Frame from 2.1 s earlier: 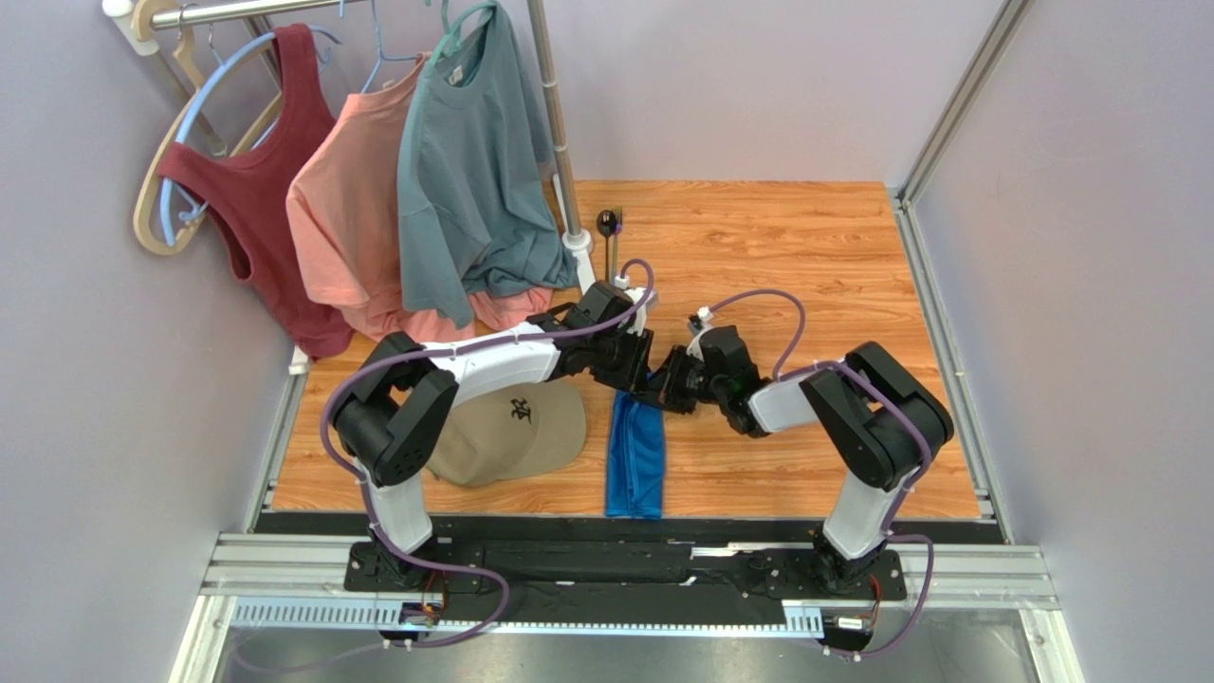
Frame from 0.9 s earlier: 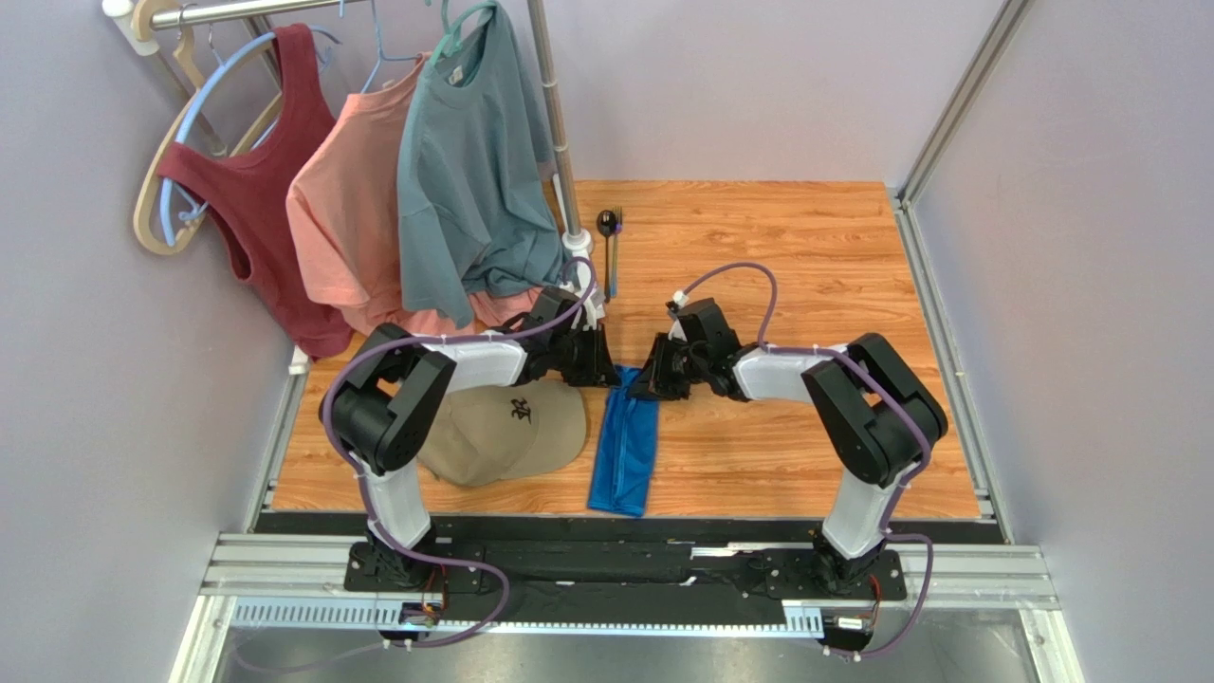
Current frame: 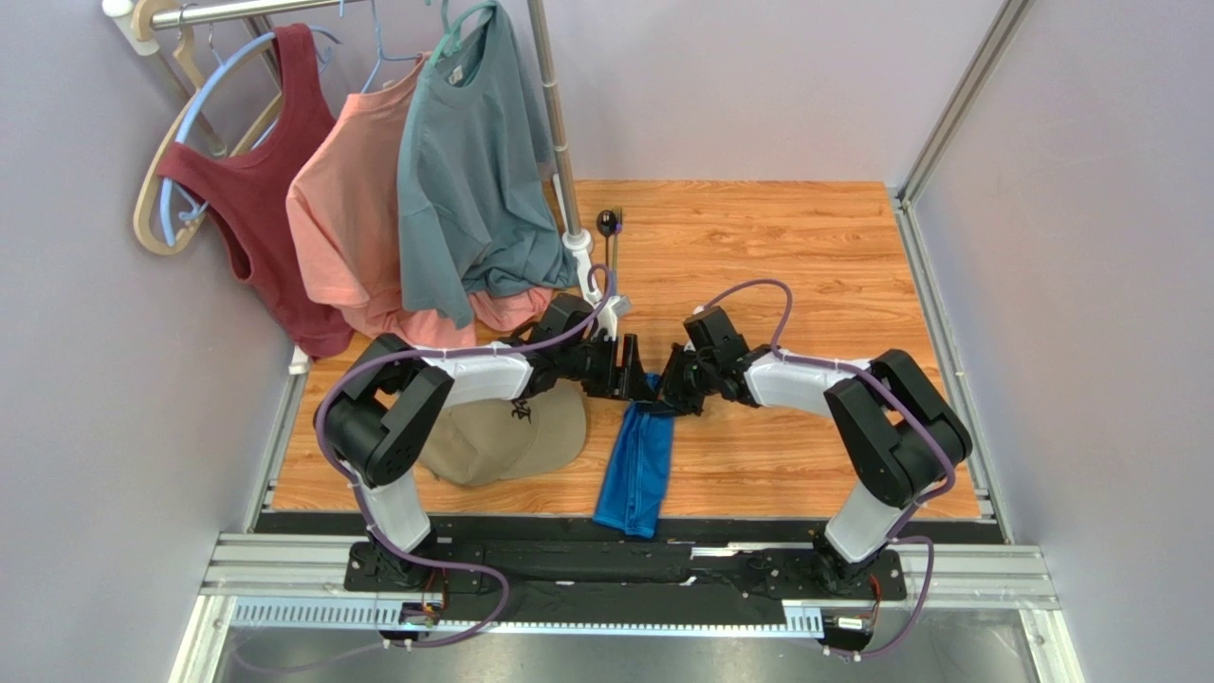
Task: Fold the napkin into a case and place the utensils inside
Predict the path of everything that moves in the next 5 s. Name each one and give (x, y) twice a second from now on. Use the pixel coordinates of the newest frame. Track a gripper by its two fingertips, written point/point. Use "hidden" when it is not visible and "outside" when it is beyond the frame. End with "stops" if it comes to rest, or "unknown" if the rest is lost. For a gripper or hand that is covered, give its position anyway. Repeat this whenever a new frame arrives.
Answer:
blue folded napkin: (635, 461) (626, 463) (632, 455) (632, 455) (633, 455) (642, 453) (650, 450) (656, 445) (649, 436) stops
robot's left gripper: (635, 398)/(656, 399) (634, 399)/(653, 403) (632, 421)/(653, 428) (625, 426)/(647, 435) (623, 425)/(624, 426) (638, 425)/(638, 425) (644, 428)/(644, 428) (638, 430)/(640, 430) (638, 408)/(638, 408) (654, 424)/(654, 424) (645, 429)/(645, 429)
robot's right gripper: (642, 409)/(642, 409) (639, 412)/(639, 412) (650, 407)/(650, 407) (649, 406)/(650, 406) (649, 407)/(650, 407) (648, 403)/(648, 403) (656, 399)/(656, 399) (657, 394)/(657, 394) (651, 386)/(652, 387) (650, 384)/(654, 388) (637, 376)/(660, 392)

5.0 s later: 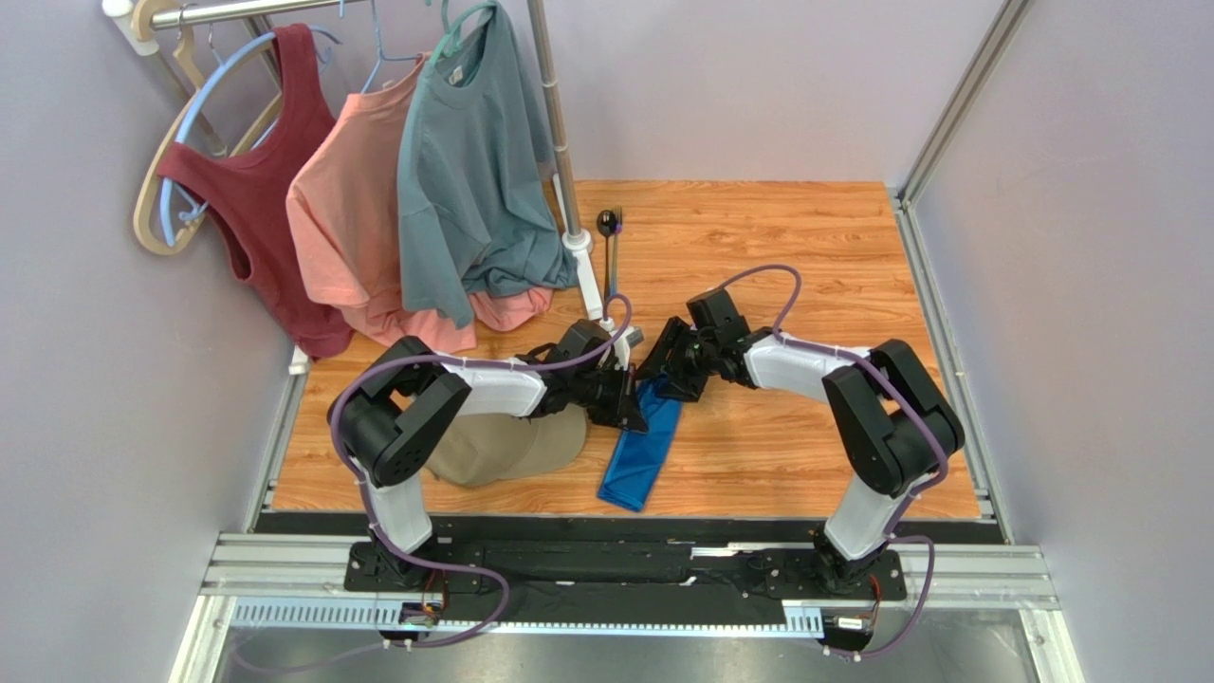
robot's left gripper: (645, 429)/(645, 429) (645, 429)/(645, 429) (646, 429)/(646, 429) (646, 429)/(646, 429) (648, 429)/(648, 429) (629, 420)/(641, 422) (623, 365)/(626, 366) (629, 370)/(629, 370) (631, 366)/(637, 367) (620, 383)/(635, 386) (621, 387)/(629, 389)
robot's right gripper: (637, 376)/(659, 392) (658, 381)/(661, 383) (655, 398)/(655, 398) (646, 390)/(646, 390) (635, 383)/(635, 383) (632, 378)/(632, 378) (630, 378)/(630, 378) (632, 380)/(632, 380) (636, 384)/(636, 384) (659, 380)/(659, 380) (642, 418)/(642, 418)

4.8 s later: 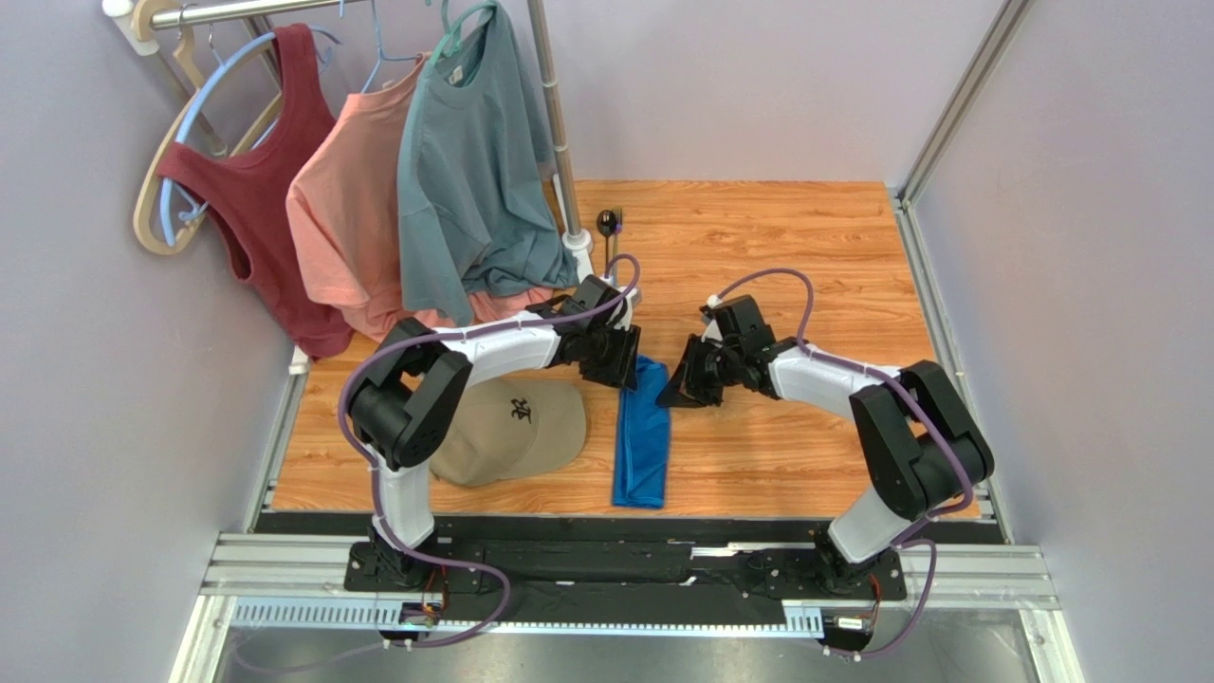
robot's left gripper: (620, 385)/(635, 388) (624, 386)/(624, 386) (619, 384)/(627, 386) (614, 365)/(621, 367) (624, 356)/(624, 356) (626, 361)/(626, 361) (611, 351)/(635, 356) (607, 397)/(634, 404) (605, 411)/(630, 419) (619, 414)/(624, 416) (624, 402)/(624, 402)
robot's right gripper: (657, 402)/(657, 402) (635, 435)/(635, 435) (619, 448)/(619, 448) (629, 416)/(629, 416) (634, 389)/(634, 389) (628, 378)/(628, 378) (627, 374)/(627, 374) (668, 364)/(690, 374) (682, 391)/(707, 399) (679, 394)/(704, 401) (669, 387)/(698, 401)

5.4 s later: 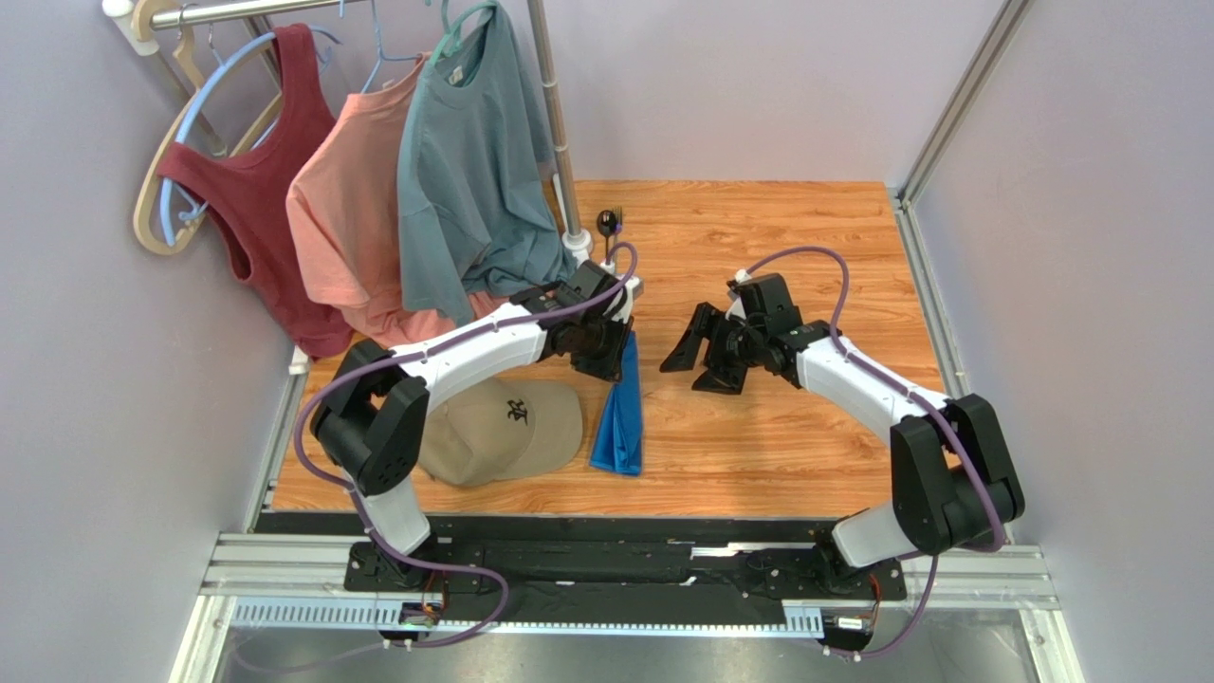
blue folded napkin: (618, 402) (609, 384) (604, 356) (591, 321) (598, 293) (628, 321) (636, 350) (642, 364) (645, 372) stops
robot's left gripper: (620, 380)/(620, 380) (612, 364)/(612, 364) (608, 339)/(608, 339) (584, 302)/(584, 302) (604, 283)/(604, 283) (638, 313)/(638, 313) (648, 350)/(648, 350) (659, 378)/(676, 416) (629, 360)/(629, 360) (612, 385)/(612, 385) (614, 390)/(614, 390)
robot's right gripper: (662, 368)/(692, 385) (711, 367)/(737, 384) (736, 369)/(765, 387) (727, 370)/(756, 388) (728, 378)/(756, 396) (739, 382)/(765, 402) (770, 376)/(794, 400) (769, 370)/(792, 395) (710, 352)/(733, 368) (669, 350)/(674, 354) (687, 372)/(689, 375)

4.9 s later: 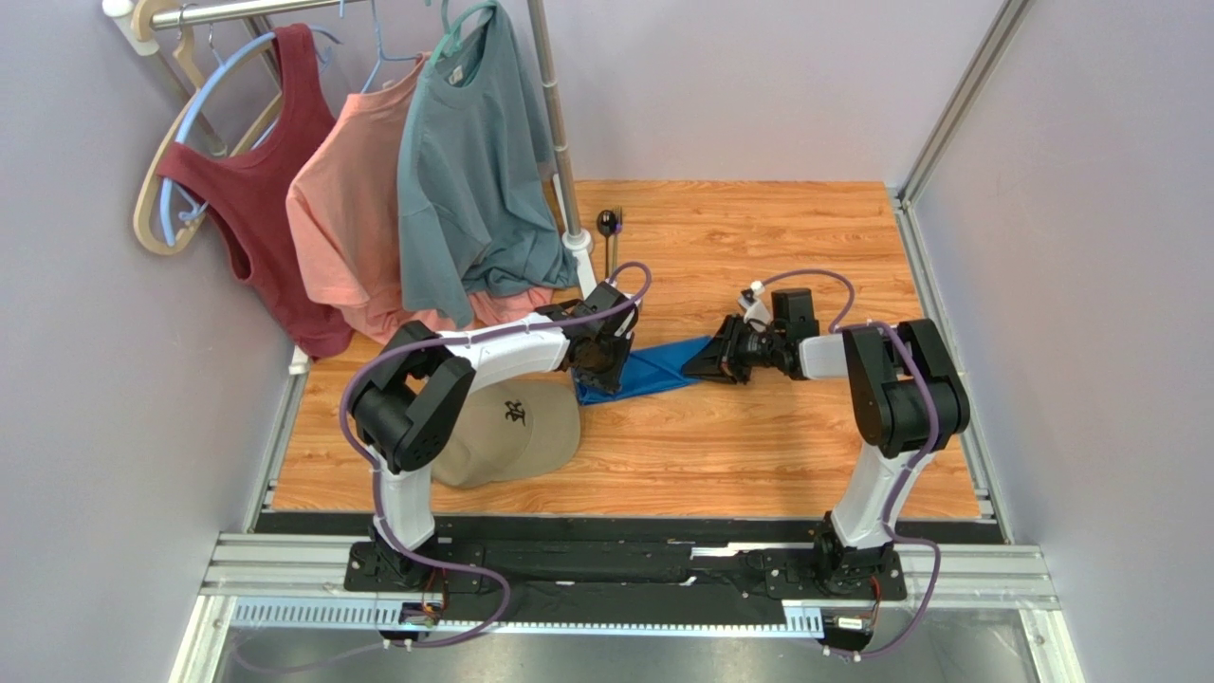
blue folded napkin: (649, 370) (660, 368) (664, 367) (664, 366) (670, 366) (686, 370) (699, 379) stops
robot's left gripper: (614, 390)/(614, 390) (622, 377)/(622, 377) (631, 356)/(638, 359) (595, 357)/(595, 357) (599, 366)/(599, 366) (623, 388)/(623, 388) (667, 425)/(667, 425) (650, 416)/(659, 417) (635, 253)/(651, 255) (608, 228)/(629, 231) (595, 245)/(616, 241)
robot's right gripper: (683, 367)/(686, 370) (692, 384)/(695, 387) (703, 335)/(709, 340) (659, 362)/(661, 363) (674, 383)/(676, 383) (693, 377)/(695, 378) (723, 358)/(725, 359) (719, 355)/(723, 357) (713, 347)/(739, 357) (702, 314)/(731, 325) (704, 319)/(733, 329)

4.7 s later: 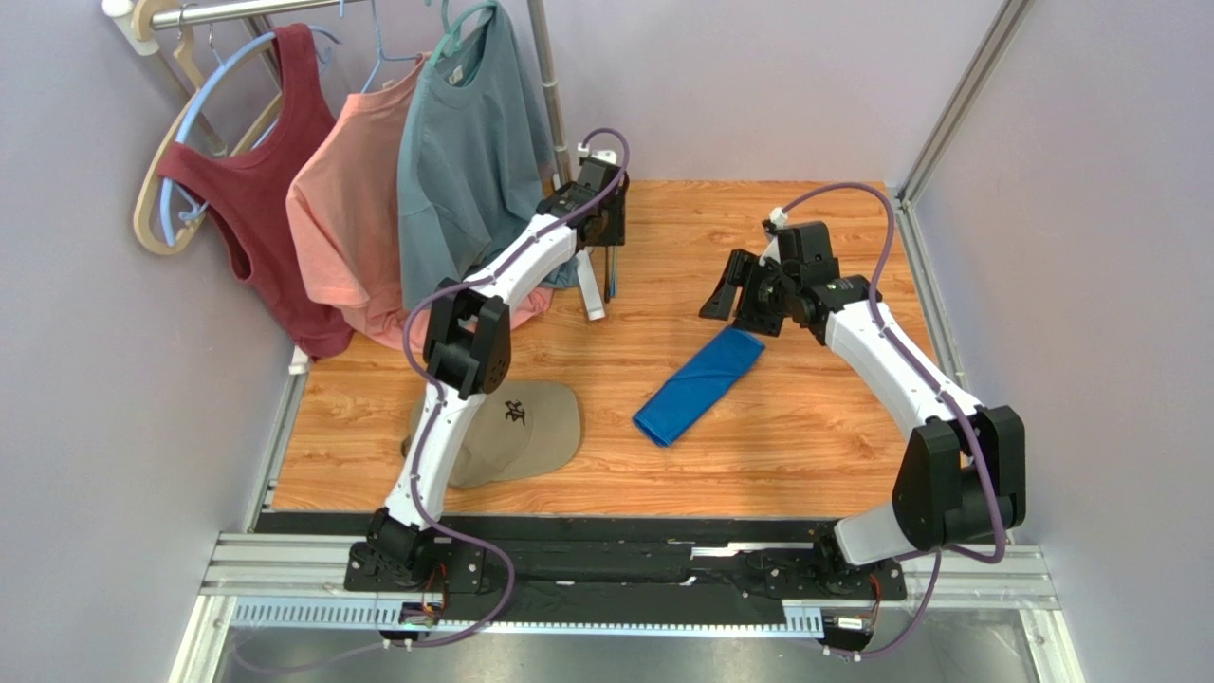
black spoon: (607, 249) (607, 249) (614, 252) (622, 254) (626, 256) (628, 256) hidden hidden (626, 258) (625, 261) (623, 283)
robot's left gripper: (593, 236)/(614, 236) (597, 248)/(623, 241) (606, 265)/(627, 255) (621, 275)/(630, 271) (627, 292)/(631, 291) (628, 301)/(640, 300) (611, 318)/(628, 318) (586, 307)/(603, 305) (576, 315)/(592, 313) (570, 313)/(585, 312) (566, 312)/(581, 311)
robot's right gripper: (704, 314)/(733, 324) (701, 317)/(730, 326) (696, 319)/(723, 328) (691, 322)/(718, 332) (686, 309)/(712, 320) (685, 303)/(710, 314) (668, 286)/(695, 297) (626, 243)/(654, 246) (614, 270)/(646, 265) (631, 274)/(639, 272) (630, 290)/(631, 290)

